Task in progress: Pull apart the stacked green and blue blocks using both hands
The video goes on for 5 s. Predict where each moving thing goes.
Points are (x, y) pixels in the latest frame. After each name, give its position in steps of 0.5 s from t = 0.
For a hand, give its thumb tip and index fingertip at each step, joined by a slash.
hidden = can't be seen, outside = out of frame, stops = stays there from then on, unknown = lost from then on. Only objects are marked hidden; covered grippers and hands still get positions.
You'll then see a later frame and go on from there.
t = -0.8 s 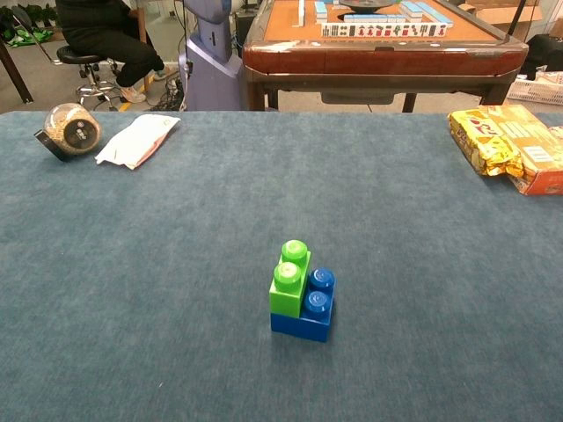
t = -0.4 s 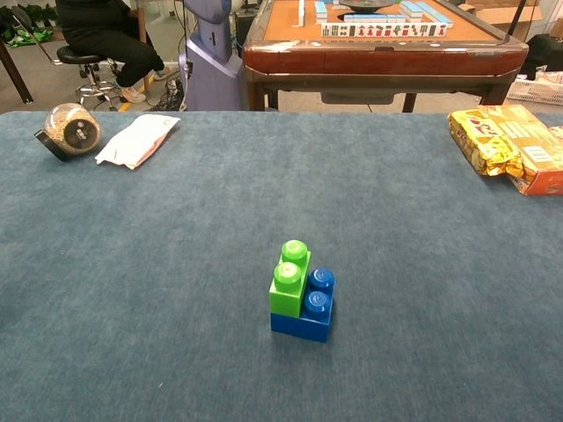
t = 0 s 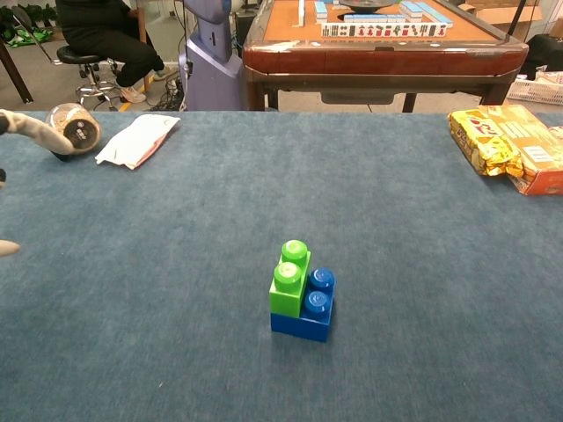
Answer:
green two-stud block: (290, 280) (290, 280) (290, 280) (290, 280) (290, 280) (290, 280) (290, 275) (289, 273) (290, 277) (291, 276) (282, 253)
blue four-stud block: (304, 304) (304, 304) (304, 304) (304, 304) (304, 304) (304, 304) (302, 302) (302, 300) (302, 303) (303, 302) (302, 278)
left robot hand: (18, 248)/(70, 149) (149, 267)/(212, 171) (249, 287)/(315, 199) (274, 296)/(333, 219) (271, 303)/(325, 232) (277, 307)/(326, 236) (275, 298)/(319, 233) (270, 295)/(308, 239) (270, 302)/(305, 246) (272, 302)/(303, 243) (268, 281)/(291, 218)

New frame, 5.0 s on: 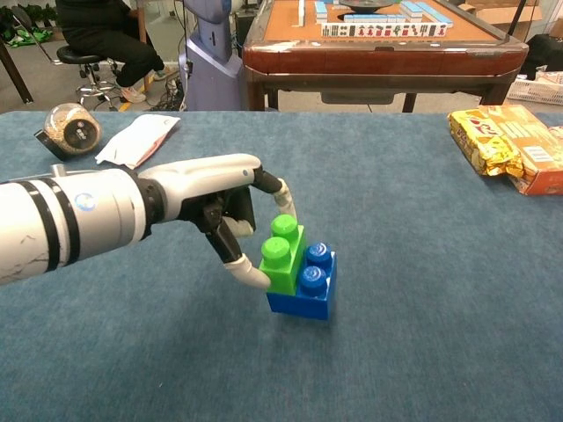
green two-stud block: (282, 256) (273, 209) (267, 176) (272, 171) (279, 169) (282, 171) (285, 173) (286, 175) (270, 166) (251, 192) (251, 245)
blue four-stud block: (303, 281) (300, 230) (299, 193) (305, 186) (312, 184) (313, 188) (313, 191) (315, 197) (328, 204) (356, 204) (378, 197)
left robot hand: (268, 284)/(292, 222) (266, 238)/(271, 174) (265, 205)/(257, 141) (271, 200)/(259, 135) (278, 200)/(266, 133) (281, 203)/(270, 136) (284, 204)/(271, 138) (285, 205)/(270, 140) (270, 194)/(253, 132) (241, 218)/(237, 147) (210, 268)/(228, 178)
right robot hand: outside outside (430, 209)/(390, 117) (377, 207)/(344, 117) (345, 210)/(317, 122) (330, 217)/(303, 135) (323, 219)/(303, 151) (325, 224)/(311, 157) (340, 231)/(325, 165) (372, 229)/(352, 168) (409, 218)/(382, 154)

